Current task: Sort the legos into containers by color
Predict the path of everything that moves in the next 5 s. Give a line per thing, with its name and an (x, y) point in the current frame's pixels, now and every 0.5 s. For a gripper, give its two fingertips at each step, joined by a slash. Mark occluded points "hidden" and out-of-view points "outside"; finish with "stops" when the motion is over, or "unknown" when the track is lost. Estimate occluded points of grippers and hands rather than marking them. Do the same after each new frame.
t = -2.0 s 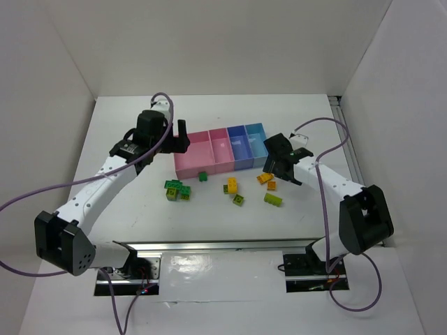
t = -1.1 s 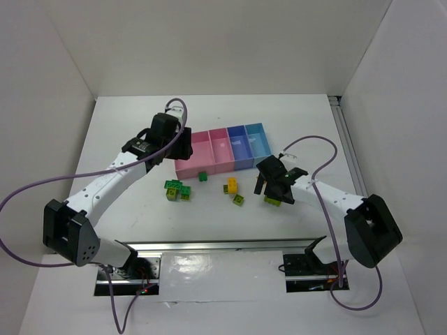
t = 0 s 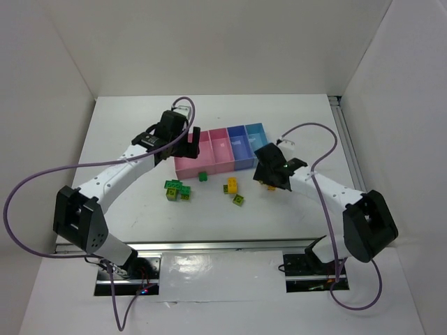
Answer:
long lime brick: (267, 181) hidden (239, 148) stops
small orange brick: (272, 186) (272, 186) (272, 186) (272, 186) (275, 188) hidden (253, 135) (261, 149) stops
left gripper: (186, 128)/(197, 128) (184, 130)/(194, 130) (177, 128)/(188, 127) (177, 127)/(187, 126) (177, 127)/(187, 126) (177, 128)/(188, 127) (177, 129)/(186, 128) (176, 129)/(186, 129) (177, 130)/(186, 129) (179, 131)/(189, 130) (180, 132)/(190, 131)
right gripper: (257, 179)/(267, 184) (234, 141)/(244, 144) (241, 146)/(253, 150) (259, 183)/(271, 186) (267, 182)/(278, 185) (266, 159)/(274, 162) (254, 142)/(260, 145) (263, 176)/(275, 180) (257, 175)/(268, 181) (263, 177)/(272, 183) (253, 145)/(261, 149)

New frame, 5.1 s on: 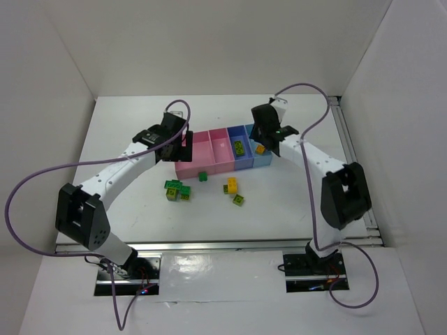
rounded orange patterned brick: (233, 185) (233, 185) (233, 185) (234, 182) (244, 155) (234, 160) (233, 160) (232, 161) (239, 150) (252, 133) (258, 137)
small lime brick: (227, 189) (227, 189) (227, 189) (228, 185) (237, 157) (226, 163) (225, 163) (224, 164) (223, 164) (223, 164) hidden
left gripper: (180, 132)/(190, 131) (177, 130)/(186, 128) (176, 130)/(186, 129) (177, 131)/(187, 130) (193, 142)/(205, 141) (218, 152)/(227, 178) (219, 150)/(228, 174) (219, 152)/(228, 170) (220, 158)/(228, 170) (221, 157)/(226, 167) (224, 148)/(229, 153)
right gripper: (251, 137)/(258, 141) (245, 155)/(257, 158) (228, 188)/(239, 187) (230, 185)/(239, 186) (243, 157)/(251, 161) (235, 160)/(243, 165) (234, 160)/(242, 165) (233, 161)/(241, 166) (239, 150)/(247, 156) (251, 133)/(260, 139) (257, 133)/(267, 137)

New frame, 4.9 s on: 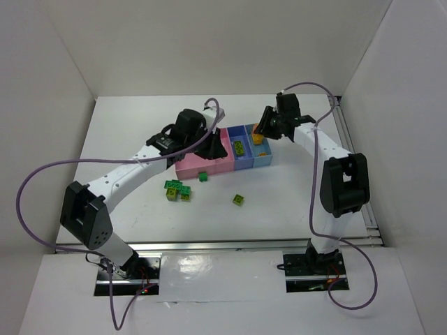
rounded orange patterned brick: (258, 133) (256, 145) (256, 148) hidden (256, 148) (256, 148) (256, 148) (256, 148) hidden (256, 148) (256, 148)
small lime brick: hidden (231, 149) (239, 145) (244, 154) (246, 154) (247, 154) (247, 154) (247, 154) hidden hidden hidden
small lime brick: (238, 200) (238, 200) (238, 200) (238, 200) (238, 200) (239, 199) hidden (238, 149) (238, 155) hidden hidden
left gripper: (222, 148)/(227, 155) (228, 148)/(234, 147) (234, 141)/(242, 141) (223, 141)/(234, 143) (197, 137)/(209, 136) (191, 136)/(202, 135) (172, 139)/(184, 137) (160, 145)/(172, 142) (157, 152)/(168, 150) (165, 177)/(178, 177) (166, 189)/(179, 188)
right gripper: (256, 132)/(265, 136) (259, 135)/(271, 140) (267, 140)/(278, 144) (248, 177)/(260, 177) (235, 196)/(248, 194) (234, 200)/(244, 198) (234, 161)/(244, 161) (230, 146)/(242, 147) (233, 159)/(245, 160) (224, 171)/(235, 170) (217, 177)/(229, 175)

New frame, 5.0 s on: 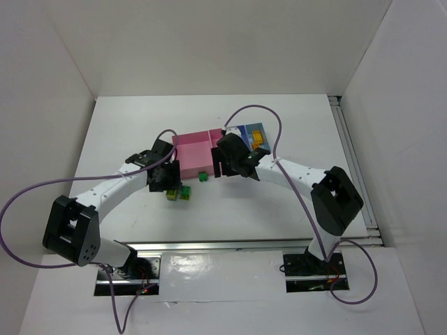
small lime brick: (171, 193) (172, 193) (177, 192) (196, 181) (206, 178) (207, 179) (207, 178) (206, 177) (187, 166) hidden hidden
long green brick: (173, 184) (173, 184) hidden (198, 170) (209, 169) (210, 170) (210, 165) (210, 159) (213, 142) (199, 140) (195, 145)
green and brown brick: (173, 188) (173, 188) (178, 188) (201, 176) (211, 177) (212, 178) (212, 178) (212, 178) (211, 182) stops
left gripper: (166, 189)/(180, 188) (166, 194)/(178, 192) (172, 192)/(182, 191) (192, 174)/(198, 184) (201, 174)/(207, 183) (203, 175)/(209, 184) (203, 175)/(208, 183) (202, 174)/(207, 181) (186, 164)/(190, 172) (174, 162)/(177, 167) (173, 162)/(177, 167)
right gripper: (217, 177)/(229, 175) (218, 176)/(230, 175) (219, 173)/(231, 172) (222, 155)/(236, 158) (216, 161)/(228, 163) (212, 168)/(219, 172) (212, 165)/(218, 168) (214, 159)/(218, 163) (216, 143)/(220, 146) (202, 140)/(208, 143) (216, 154)/(227, 154)

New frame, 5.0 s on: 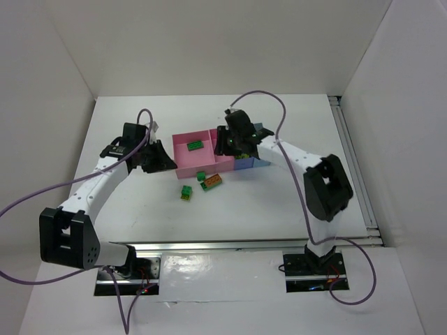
small green brick: (186, 191) (186, 191) (186, 191) (186, 191) (186, 191) (186, 191) (186, 191) (186, 190) (198, 177) (207, 166) (207, 167)
small lime brick: (185, 197) (185, 197) (185, 197) (185, 197) (185, 197) (185, 197) (185, 197) (186, 195) (200, 182) (210, 171) (209, 173)
left gripper: (173, 162)/(177, 167) (201, 149)/(206, 153) (223, 141)/(229, 142) (233, 138)/(241, 138) (199, 119)/(211, 118) (172, 183)/(185, 183) (178, 193)/(192, 194) (181, 190)/(192, 191) (195, 175)/(201, 179) (206, 163)/(208, 169) (205, 164)/(208, 170)
right gripper: (217, 154)/(228, 155) (246, 152)/(257, 155) (266, 151)/(277, 157) (270, 154)/(281, 159) (239, 173)/(251, 174) (214, 189)/(225, 185) (223, 180)/(235, 178) (224, 180)/(236, 178) (218, 176)/(227, 176) (213, 172)/(219, 174) (211, 172)/(217, 174)

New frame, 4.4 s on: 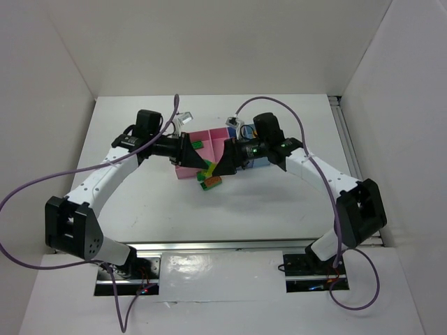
small green brick: (207, 166) (207, 167) (207, 168) (207, 168) (203, 161) (196, 157) (193, 161) (190, 162) hidden hidden hidden
small lime brick: (210, 171) (209, 173) (209, 174) (208, 175) (219, 160) (234, 143) (241, 143) hidden hidden hidden hidden
left gripper: (206, 163)/(208, 169) (205, 164)/(208, 170) (205, 165)/(207, 171) (205, 165)/(207, 171) (202, 158)/(204, 163) (196, 154)/(200, 158) (193, 160)/(200, 159) (189, 161)/(200, 161) (195, 174)/(209, 173) (196, 177)/(207, 175) (195, 173)/(205, 171)
right gripper: (213, 172)/(219, 174) (211, 172)/(217, 174) (210, 172)/(215, 174) (209, 171)/(214, 173) (219, 157)/(225, 160) (231, 140)/(239, 143) (236, 142)/(245, 144) (236, 157)/(247, 158) (237, 165)/(248, 166) stops

